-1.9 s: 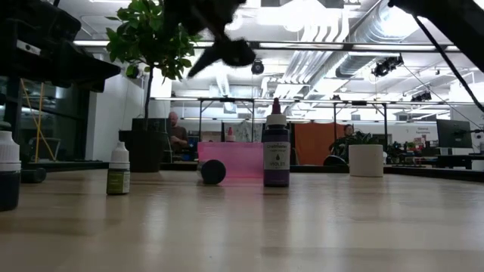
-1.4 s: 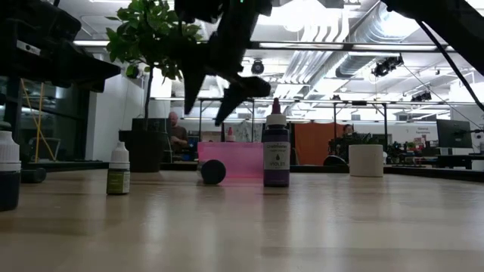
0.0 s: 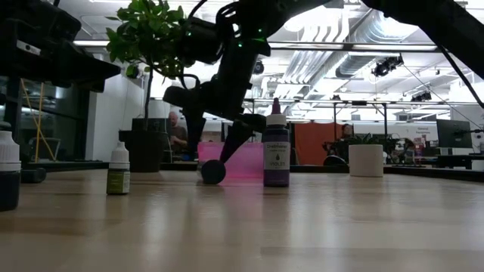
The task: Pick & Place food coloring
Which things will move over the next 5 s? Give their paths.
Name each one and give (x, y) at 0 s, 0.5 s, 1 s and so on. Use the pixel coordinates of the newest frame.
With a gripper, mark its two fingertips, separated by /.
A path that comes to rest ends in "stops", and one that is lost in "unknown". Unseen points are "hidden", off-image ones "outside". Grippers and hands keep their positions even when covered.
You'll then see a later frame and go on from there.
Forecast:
blue-capped food coloring bottle: (212, 172) (212, 172) (212, 172) (212, 172) (213, 171) (213, 170) (208, 168) (207, 168) (205, 160) (203, 123) (211, 103)
robot's right gripper: (191, 156)/(219, 163) (190, 164)/(219, 170) (183, 168)/(212, 175) (188, 170)/(213, 176) (193, 172)/(208, 176) (193, 172)/(207, 176) (189, 164)/(202, 168) (189, 164)/(200, 167) (186, 159)/(198, 163) (184, 112)/(194, 117) (203, 85)/(213, 86)

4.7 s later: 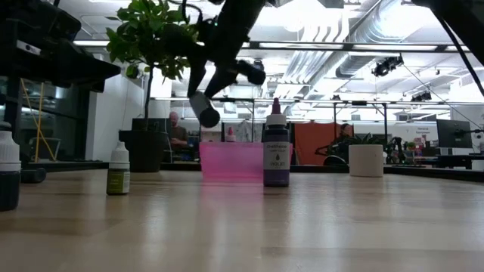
blue-capped food coloring bottle: (203, 108) (215, 107) (225, 118) (234, 135) (230, 145) (226, 143) (227, 137) (234, 132) (246, 131) (259, 129) (268, 136)
robot's right gripper: (190, 96)/(200, 100) (213, 79)/(222, 80) (221, 102)/(230, 102) (231, 113)/(239, 113) (226, 123)/(235, 124) (220, 126)/(229, 126) (216, 126)/(225, 126) (222, 113)/(230, 112) (224, 102)/(233, 101) (251, 97)/(261, 97) (262, 109)/(272, 110)

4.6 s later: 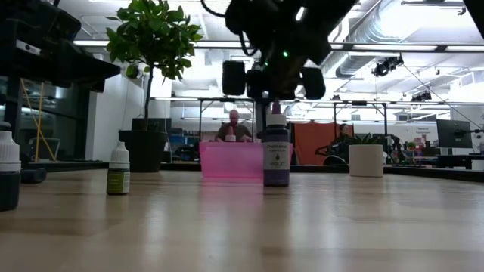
blue-capped food coloring bottle: (262, 128) (269, 138) (273, 146) (274, 150) (274, 150) hidden hidden hidden hidden hidden hidden
robot's right gripper: (256, 98)/(266, 98) (264, 111)/(273, 111) (267, 123)/(277, 123) (265, 130)/(274, 130) (262, 129)/(277, 129) (261, 123)/(280, 122) (267, 82)/(285, 79) (272, 29)/(288, 34) (290, 29)/(298, 41) (305, 68)/(305, 77) (289, 87)/(289, 92)

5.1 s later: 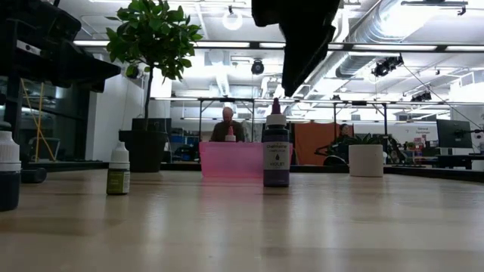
violet food coloring bottle: (276, 147) (276, 147) (276, 147) (277, 147) (278, 147) (275, 130) (248, 74) (231, 40) (220, 50) (222, 96) (229, 139)
robot's right gripper: (285, 89)/(287, 94) (263, 90)/(281, 105) (259, 118)/(281, 129) (269, 121)/(289, 130) (273, 122)/(285, 128) (274, 115)/(283, 119) (246, 49)/(254, 56) (232, 8)/(239, 16) (223, 30)/(231, 35) (225, 83)/(233, 86) (229, 121)/(237, 123)

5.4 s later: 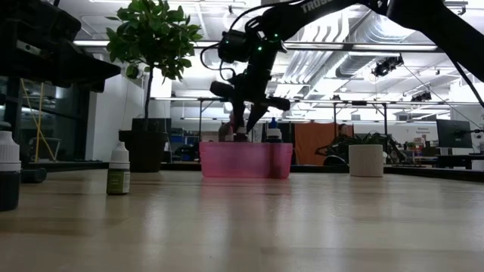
robot's right gripper: (236, 131)/(244, 133) (245, 134)/(252, 135) (243, 134)/(251, 136) (239, 132)/(250, 135) (239, 104)/(250, 105) (225, 58)/(233, 65) (194, 25)/(195, 39) (133, 94)/(143, 103) (114, 141)/(135, 147) (105, 151)/(132, 157) (107, 150)/(128, 155)

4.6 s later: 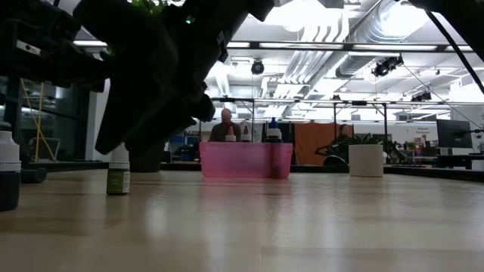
small green food coloring bottle: (119, 170) (118, 170) (117, 170) (114, 159) (123, 107) (195, 70) (234, 88) (234, 134) hidden hidden hidden
robot's right gripper: (102, 149)/(129, 155) (108, 151)/(127, 156) (104, 160)/(119, 163) (109, 161)/(117, 162) (108, 88)/(116, 92) (184, 49)/(189, 52) (231, 83)/(235, 84) (231, 131)/(235, 131) (229, 140)/(233, 141) (229, 141)/(233, 141) (227, 136)/(231, 135)

